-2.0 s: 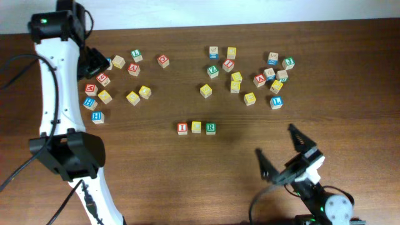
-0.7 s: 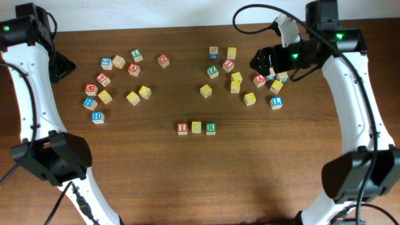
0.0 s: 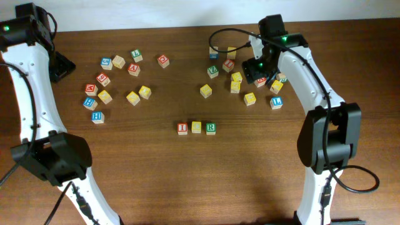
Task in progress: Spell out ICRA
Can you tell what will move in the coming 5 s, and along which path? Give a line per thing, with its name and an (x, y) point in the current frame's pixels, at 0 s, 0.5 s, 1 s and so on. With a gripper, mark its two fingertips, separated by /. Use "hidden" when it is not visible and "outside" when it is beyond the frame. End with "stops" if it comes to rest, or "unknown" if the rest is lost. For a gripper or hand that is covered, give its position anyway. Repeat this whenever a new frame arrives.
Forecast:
red A letter block: (259, 80) (259, 80) hidden hidden hidden hidden (258, 80) (239, 109) (227, 127) stops
robot's right gripper: (246, 76)/(267, 69) (246, 83)/(263, 77) (246, 85)/(263, 80) (246, 86)/(263, 80) (246, 83)/(259, 80) (250, 84)/(257, 83) (254, 82)/(258, 81) (228, 115)/(232, 115) (223, 128)/(228, 128) (219, 129)/(227, 129) (218, 128)/(225, 128)

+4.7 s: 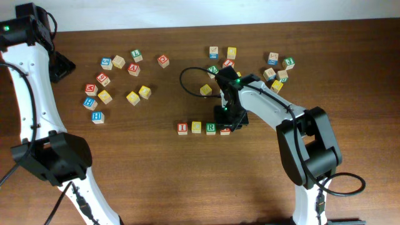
robot's left gripper: (35, 100)/(62, 79) (35, 100)/(62, 79) (35, 100)/(62, 79) (35, 100)/(62, 79) (50, 99)/(76, 76) (140, 106)/(146, 105) (143, 123)/(153, 121) (152, 122)/(152, 122) (160, 129)/(160, 129) (169, 130)/(169, 130) (173, 133)/(173, 133)
robot's right gripper: (219, 129)/(225, 129) (216, 128)/(226, 128) (226, 110)/(238, 111) (301, 88)/(313, 90) (293, 121)/(330, 126) (272, 112)/(294, 116) (264, 108)/(284, 111) (264, 107)/(274, 109) (245, 117)/(245, 117) (240, 123)/(240, 123) (233, 127)/(234, 127)

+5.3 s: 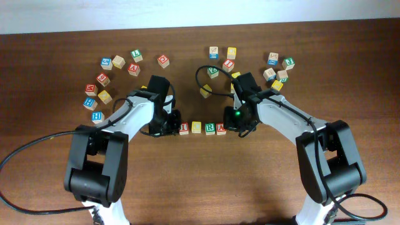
red I letter block: (184, 128) (188, 129) stops
robot's left gripper: (176, 133)/(176, 133) (179, 133)/(179, 133) (178, 136)/(178, 136) (193, 113)/(193, 113) (200, 119)/(200, 119) (189, 104)/(189, 104) (176, 135)/(176, 135) (183, 134)/(183, 134) (183, 134)/(183, 134) (169, 122)/(169, 122) (187, 118)/(187, 118)
robot's right gripper: (227, 127)/(227, 127) (225, 126)/(225, 126) (227, 128)/(227, 128) (234, 126)/(234, 126) (234, 123)/(234, 123) (234, 123)/(234, 123) (234, 121)/(234, 121) (223, 126)/(224, 126) (223, 129)/(223, 129) (232, 125)/(232, 125) (232, 133)/(232, 133)

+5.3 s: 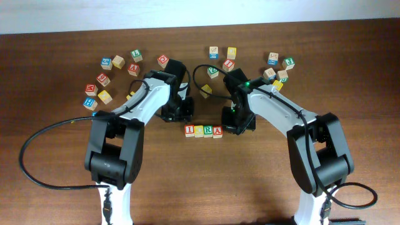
robot's left gripper: (188, 121)/(188, 121) (189, 124)/(189, 124) (190, 124)/(190, 124) (166, 123)/(166, 123) (181, 128)/(181, 128) (186, 127)/(186, 127) (168, 137)/(168, 137) (178, 135)/(178, 135) (179, 133)/(179, 133) (155, 118)/(155, 118) (135, 111)/(135, 111)
robot's right gripper: (230, 132)/(230, 132) (228, 130)/(229, 130) (228, 130)/(228, 130) (227, 127)/(227, 127) (224, 126)/(225, 126) (217, 128)/(217, 128) (217, 129)/(218, 129) (218, 131)/(218, 132) (218, 131)/(218, 131) (223, 123)/(223, 123) (203, 150)/(203, 150)

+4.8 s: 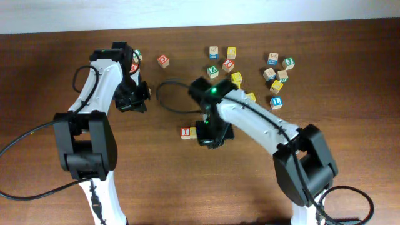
robot's left gripper: (144, 111)/(144, 111) (131, 111)/(131, 111) (131, 111)/(131, 111) (131, 112)/(131, 112) (131, 112)/(131, 112) (131, 112)/(131, 112) (151, 124)/(151, 124) (170, 132)/(170, 132) (176, 133)/(176, 133) (176, 133)/(176, 133) (158, 122)/(158, 122)
robot's right gripper: (209, 147)/(210, 147) (205, 151)/(205, 151) (203, 145)/(203, 145) (202, 144)/(202, 144) (212, 146)/(212, 146) (209, 143)/(210, 143) (236, 127)/(236, 127) (223, 131)/(224, 131) (216, 132)/(216, 132) (216, 132)/(216, 132) (220, 138)/(220, 138)

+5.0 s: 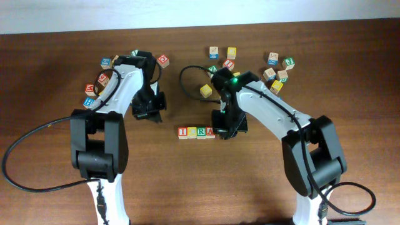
robot's left gripper: (158, 122)/(158, 122) (125, 120)/(125, 120) (124, 120)/(124, 120) (125, 120)/(125, 120) (148, 115)/(148, 115) (148, 115)/(148, 115) (155, 130)/(155, 130) (155, 130)/(155, 130) (161, 127)/(161, 127) (158, 126)/(158, 126) (157, 132)/(157, 132)
robot's right gripper: (220, 138)/(220, 138) (204, 146)/(204, 146) (201, 143)/(201, 143) (200, 142)/(200, 142) (200, 140)/(200, 140) (204, 144)/(204, 144) (222, 131)/(222, 131) (215, 127)/(215, 127) (221, 141)/(221, 141) (212, 138)/(212, 138) (226, 122)/(226, 122)

